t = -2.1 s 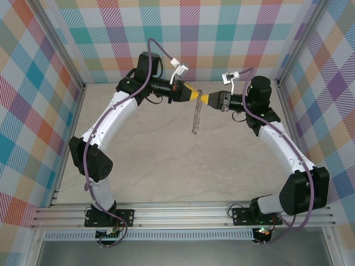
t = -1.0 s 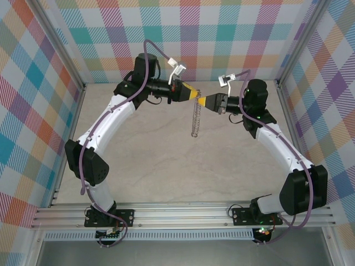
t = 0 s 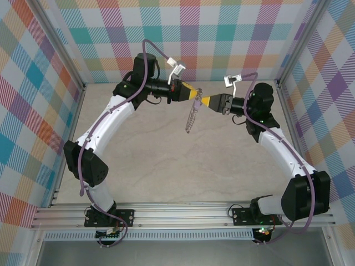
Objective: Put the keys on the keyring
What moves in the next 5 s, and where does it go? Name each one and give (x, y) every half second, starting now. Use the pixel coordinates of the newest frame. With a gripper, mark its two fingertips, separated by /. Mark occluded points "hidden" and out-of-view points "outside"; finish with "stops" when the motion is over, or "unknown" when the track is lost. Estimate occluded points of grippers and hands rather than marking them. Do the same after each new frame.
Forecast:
metal key holder plate with rings: (194, 111) (195, 110) (193, 111) (189, 110) (189, 109) (189, 107) (189, 105) (190, 104) (190, 102) (189, 103) (192, 104)
key with purple tag: (199, 103) (196, 103) (194, 105) (191, 105) (192, 103) (191, 99) (191, 95) (190, 94) (190, 92) (191, 91) (195, 92)
robot's left gripper: (197, 93)/(197, 93) (197, 93)/(197, 93) (197, 93)/(197, 93) (196, 93)/(196, 93) (195, 93)/(195, 93) (192, 88)/(192, 88) (190, 85)/(190, 85) stops
robot's right gripper: (202, 100)/(203, 100) (198, 101)/(199, 101) (198, 100)/(198, 100) (195, 100)/(195, 100) (194, 100)/(194, 100) (205, 109)/(207, 107) (203, 101)/(206, 101) (194, 98)/(198, 96) (189, 95)/(193, 93) (188, 95)/(189, 93) (192, 97)/(192, 97)

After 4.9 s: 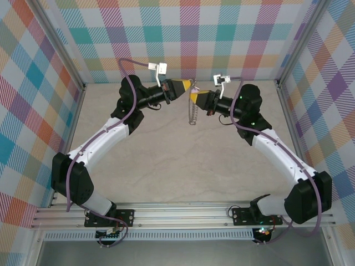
metal key holder plate with rings: (193, 103) (190, 108) (189, 107) (191, 109) (192, 114) (192, 114) (191, 113) (191, 113) (191, 110) (194, 109) (197, 108)
robot's left gripper: (190, 83)/(190, 83) (192, 86)/(192, 86) (190, 89)/(190, 89) (190, 92)/(190, 92) (190, 93)/(190, 94) (190, 93)/(190, 93) (190, 95)/(190, 95) (190, 93)/(190, 93) (190, 92)/(190, 92) (191, 93)/(191, 93) (187, 93)/(191, 97)
robot's right gripper: (191, 95)/(191, 95) (192, 102)/(192, 102) (194, 103)/(194, 102) (194, 102)/(194, 102) (194, 100)/(194, 100) (195, 99)/(196, 98) (199, 100)/(200, 99) (196, 94)/(196, 94) (195, 92)/(195, 92) (196, 93)/(196, 93) (198, 95)/(198, 95)

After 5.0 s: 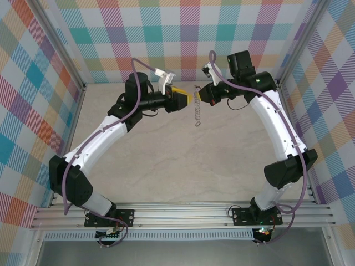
metal key holder plate with rings: (197, 108) (192, 118) (193, 114) (191, 117) (190, 120) (189, 123) (190, 126) stops
key with purple tag: (199, 91) (198, 98) (196, 99) (196, 110) (197, 122) (196, 133) (193, 144) (190, 148) stops
robot's left gripper: (186, 93)/(191, 97) (164, 92)/(174, 96) (149, 95)/(161, 96) (141, 94)/(154, 94) (144, 100)/(155, 99) (144, 101)/(155, 100) (145, 101)/(156, 99) (146, 101)/(158, 100) (140, 103)/(155, 103) (119, 116)/(139, 117) (110, 122)/(130, 121)
robot's right gripper: (198, 96)/(198, 95) (199, 100)/(199, 100) (197, 101)/(197, 101) (188, 93)/(189, 93) (193, 125)/(193, 125) (194, 137)/(194, 137) (192, 148)/(192, 148) (191, 152)/(201, 153) (204, 142)/(220, 142) (234, 131)/(255, 133) (242, 130)/(262, 134)

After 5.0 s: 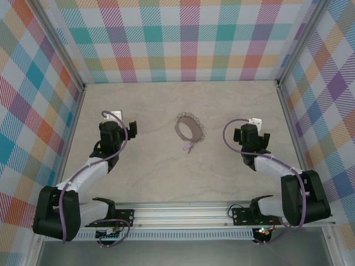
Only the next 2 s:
robot's left gripper: (110, 122)/(130, 121) (109, 128)/(128, 126) (112, 130)/(131, 129) (114, 133)/(133, 132) (115, 133)/(133, 132)
robot's right gripper: (242, 130)/(263, 134) (244, 129)/(263, 133) (238, 124)/(257, 126) stops

